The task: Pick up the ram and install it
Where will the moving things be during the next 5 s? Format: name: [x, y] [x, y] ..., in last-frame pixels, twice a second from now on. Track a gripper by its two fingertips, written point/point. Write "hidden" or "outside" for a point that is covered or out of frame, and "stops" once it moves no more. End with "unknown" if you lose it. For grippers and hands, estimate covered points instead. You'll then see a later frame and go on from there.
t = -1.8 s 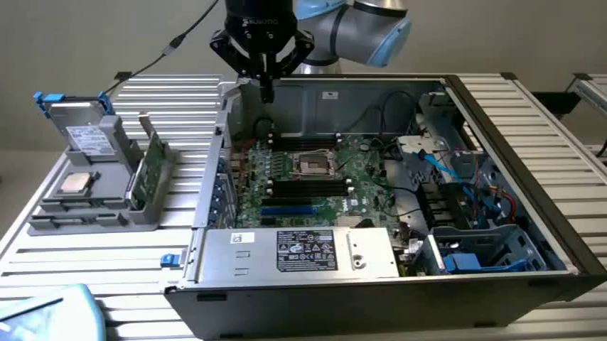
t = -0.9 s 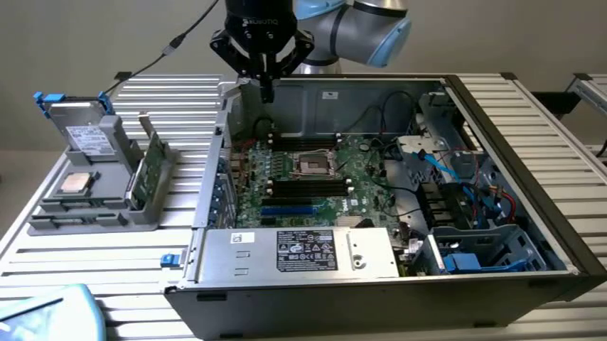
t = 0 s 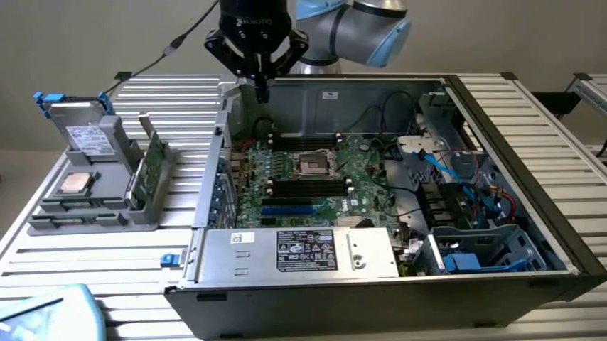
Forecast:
gripper: [264, 98]/[263, 98] [251, 98]/[251, 98] [236, 98]/[235, 98] [219, 99]/[219, 99] [203, 100]/[203, 100] [187, 101]/[187, 101] [171, 102]/[171, 102] [155, 103]/[155, 103] [139, 103]/[138, 103] [122, 104]/[122, 104] [106, 104]/[105, 104]

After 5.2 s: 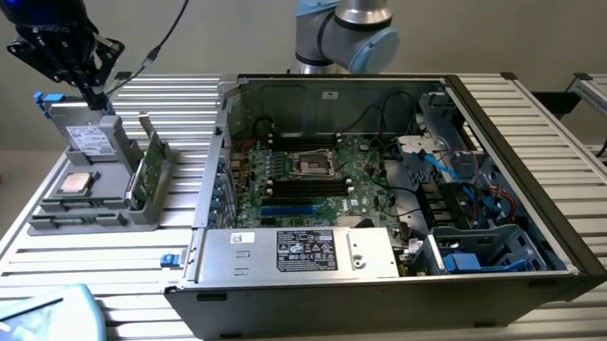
gripper: [99, 104]/[99, 104] [82, 105]/[82, 105] [64, 108]/[64, 108] [53, 115]/[53, 115] [50, 120]/[49, 120] stops

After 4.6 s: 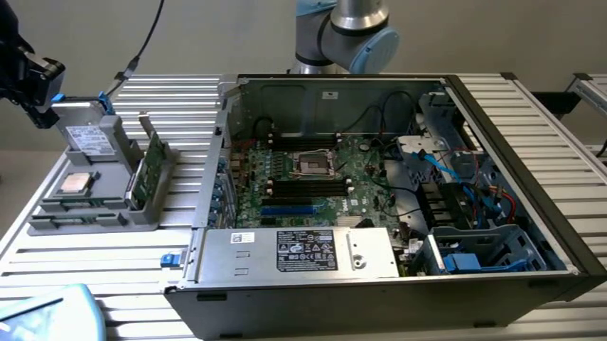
gripper: [50, 122]/[50, 122] [48, 122]/[48, 122] [45, 122]/[45, 122] [42, 122]/[41, 122] [40, 122]/[40, 122] [39, 124]/[39, 123] [38, 125]/[37, 125] [37, 127]/[36, 127] [36, 129]/[36, 129] [37, 132]/[36, 132] [38, 136]/[37, 136]

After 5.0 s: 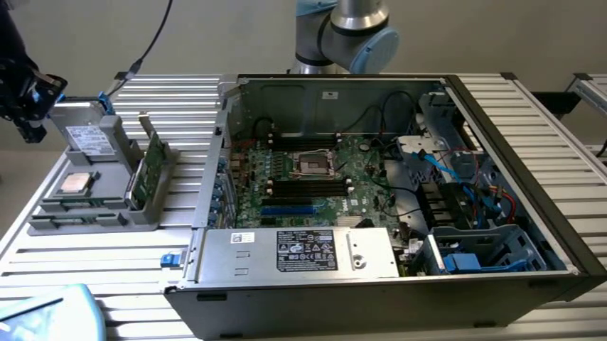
gripper: [38, 136]/[37, 136] [39, 140]/[39, 140] [41, 144]/[40, 144] [42, 147]/[41, 147] [42, 149]/[42, 150] [43, 151]/[42, 151] [43, 153]/[43, 153] [44, 154]/[43, 154] stops

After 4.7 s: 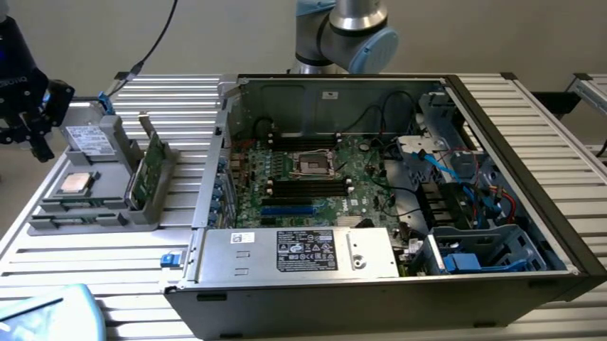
gripper: [46, 156]/[46, 156] [47, 156]/[47, 156] [49, 156]/[49, 156] [50, 156]/[50, 156] [52, 155]/[51, 156] [53, 155]/[53, 155] [54, 155]/[53, 155] [56, 152]/[51, 158] [59, 152]/[49, 162] [58, 157]/[49, 167] [60, 161]/[53, 171]

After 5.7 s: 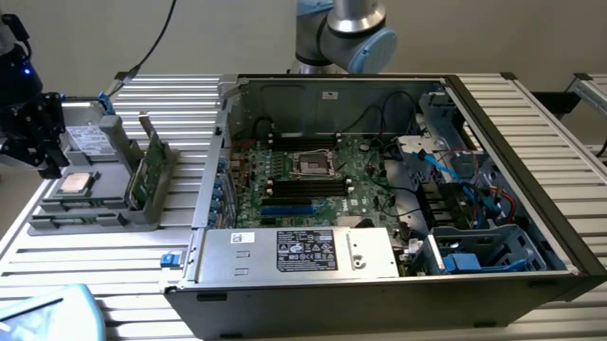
gripper: [61, 166]/[54, 176] [61, 169]/[54, 179] [62, 174]/[56, 184] [64, 180]/[58, 190] [66, 186]/[60, 196] [68, 191]/[62, 202] [71, 196]/[66, 207] [76, 199]/[70, 209] [79, 202]/[73, 212] [82, 203]/[77, 214] [85, 204]/[80, 215]

